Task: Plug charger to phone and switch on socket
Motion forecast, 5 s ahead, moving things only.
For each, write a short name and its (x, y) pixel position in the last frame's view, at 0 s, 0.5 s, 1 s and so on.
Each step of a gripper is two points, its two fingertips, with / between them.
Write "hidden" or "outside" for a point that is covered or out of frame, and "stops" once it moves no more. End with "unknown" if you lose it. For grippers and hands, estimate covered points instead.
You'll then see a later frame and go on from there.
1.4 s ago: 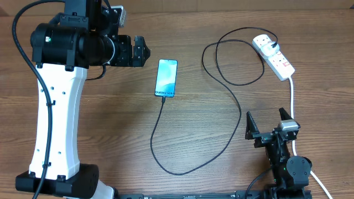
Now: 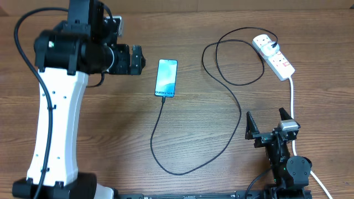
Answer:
robot's left gripper: (110, 64)/(141, 64) (109, 89)/(140, 90) (105, 107)/(136, 108) (105, 113)/(136, 116) (108, 119)/(137, 123) (109, 116)/(138, 121) (103, 114)/(132, 117) (98, 114)/(127, 116) (98, 116)/(128, 118) (91, 118)/(121, 116) (88, 119)/(118, 116)

